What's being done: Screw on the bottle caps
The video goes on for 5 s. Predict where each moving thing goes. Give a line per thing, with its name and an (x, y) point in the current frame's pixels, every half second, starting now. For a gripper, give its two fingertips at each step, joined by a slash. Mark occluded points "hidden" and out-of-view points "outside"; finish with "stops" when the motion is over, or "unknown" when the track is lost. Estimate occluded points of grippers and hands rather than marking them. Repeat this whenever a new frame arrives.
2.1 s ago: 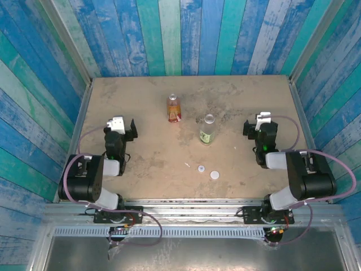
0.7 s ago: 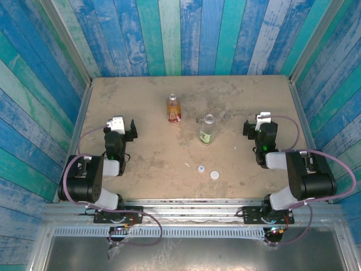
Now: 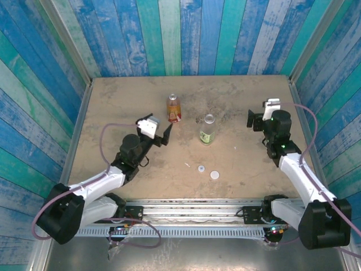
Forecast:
clear bottle with green label: (208, 130) (208, 130) (208, 130) (207, 131) (207, 131) (205, 134) (201, 138) stops
robot's left gripper: (153, 115)/(171, 124) (189, 124)/(203, 138) (200, 122)/(214, 134) (201, 123)/(215, 134) (205, 124)/(214, 131) (204, 128)/(212, 136) (199, 132)/(206, 140) stops
robot's right gripper: (250, 111)/(272, 110) (246, 120)/(268, 119) (246, 122)/(267, 121) (246, 123)/(267, 122) (246, 122)/(267, 122) (232, 134)/(251, 133) (213, 170)/(227, 165) (209, 178)/(222, 173) (208, 176)/(219, 173) (211, 176)/(218, 174) (211, 166)/(218, 164)

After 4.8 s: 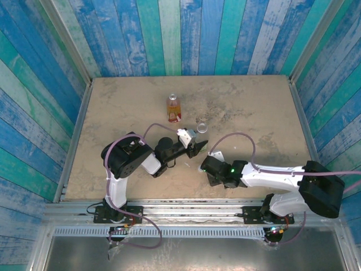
clear bottle with green label: (201, 138) (202, 139) (204, 140) (205, 141) stops
robot's left gripper: (200, 133)/(207, 141) (202, 133)/(208, 142) (204, 134)/(210, 143) (205, 135)/(211, 144) (205, 135)/(211, 144) (206, 135)/(211, 144) stops
robot's right gripper: (211, 174)/(219, 172) (212, 153)/(220, 151) (204, 128)/(212, 124) (203, 131)/(211, 127) (203, 131)/(210, 127) (202, 133)/(211, 127) (201, 132)/(213, 125) (206, 127)/(212, 125) (210, 128)/(213, 127) (211, 130)/(217, 129) (211, 127)/(215, 126)

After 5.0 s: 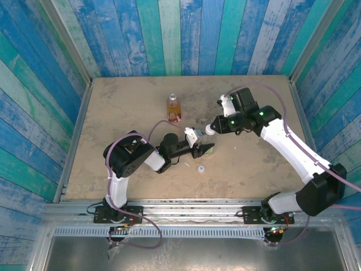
clear bottle with green label: (208, 141) (208, 141) (208, 142) (208, 144) (202, 143) (198, 143) (198, 144) (197, 146) (198, 135) (199, 134) (198, 142)
large white cap: (210, 130) (210, 129) (210, 130) (210, 132) (210, 136) (210, 139) (210, 141) (210, 144) (213, 129) (216, 128) (212, 139)
robot's left gripper: (208, 135)/(213, 144) (209, 135)/(214, 144) (208, 135)/(213, 145) (209, 137)/(214, 146) (206, 138)/(210, 149) (207, 140)/(208, 153) (207, 143)/(207, 156) (207, 144)/(207, 157) (204, 127)/(208, 139) (205, 124)/(210, 136) (205, 138)/(206, 151)
robot's right gripper: (211, 127)/(215, 127) (214, 131)/(219, 131) (210, 126)/(213, 126) (213, 135)/(218, 134) (215, 141)/(222, 127) (213, 149)/(213, 133) (213, 150)/(212, 137) (211, 149)/(211, 139) (210, 132)/(216, 126) (212, 129)/(223, 124) (218, 149)/(220, 131)

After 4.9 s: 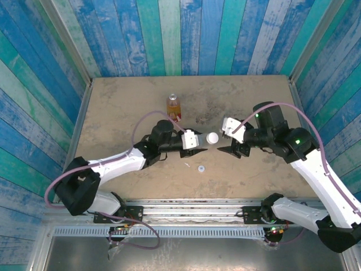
clear bottle with green label: (198, 142) (197, 145) (197, 144) (197, 138) (199, 136) (201, 134) (201, 133) (205, 126) (215, 99) (215, 91) (215, 90)
large white cap: (212, 138) (211, 143) (211, 142) (210, 133) (208, 128) (206, 124) (207, 123) (210, 115) (219, 87) (218, 79) (218, 78)
robot's left gripper: (205, 136)/(207, 149) (205, 142)/(206, 155) (206, 142)/(206, 155) (203, 133)/(206, 145) (197, 121)/(203, 132) (204, 127)/(207, 139) (204, 129)/(207, 141) (187, 128)/(197, 145) (175, 131)/(189, 144) (172, 130)/(187, 143) (170, 129)/(185, 140)
robot's right gripper: (218, 148)/(222, 130) (213, 147)/(212, 136) (211, 147)/(210, 138) (208, 139)/(211, 131) (206, 140)/(215, 130) (204, 131)/(213, 118) (201, 128)/(206, 121) (204, 119)/(211, 113) (214, 87)/(221, 84) (214, 81)/(221, 78) (210, 80)/(227, 74)

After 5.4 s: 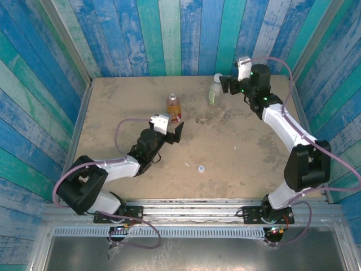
bottle with amber and red label: (174, 108) (174, 108) (174, 108) (181, 114) (190, 126) (196, 140) (195, 142) stops
robot's left gripper: (165, 116)/(182, 123) (165, 102)/(184, 104) (166, 104)/(184, 105) (173, 105)/(184, 107) (189, 120)/(196, 129) (197, 132)/(200, 145) (190, 138)/(196, 154) (183, 138)/(191, 154) (179, 139)/(188, 155) stops
robot's right gripper: (220, 77)/(240, 71) (224, 88)/(243, 81) (224, 95)/(242, 86) (228, 99)/(248, 93) (222, 108)/(238, 102) (213, 123)/(229, 115) (202, 148)/(217, 138) (199, 170)/(211, 162) (198, 170)/(207, 164) (199, 169)/(204, 166) (200, 166)/(205, 163)

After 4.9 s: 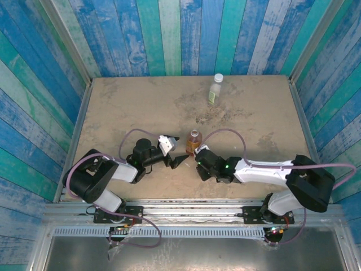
robot's left gripper: (179, 139)/(188, 155) (186, 138)/(194, 154) (190, 130)/(200, 145) (196, 133)/(202, 145) (199, 139)/(203, 151) stops
robot's right gripper: (199, 167)/(204, 165) (200, 155)/(205, 152) (202, 150)/(208, 147) (203, 146)/(209, 143) (196, 135)/(202, 132) (193, 137)/(199, 134) (193, 139)/(198, 135) stops

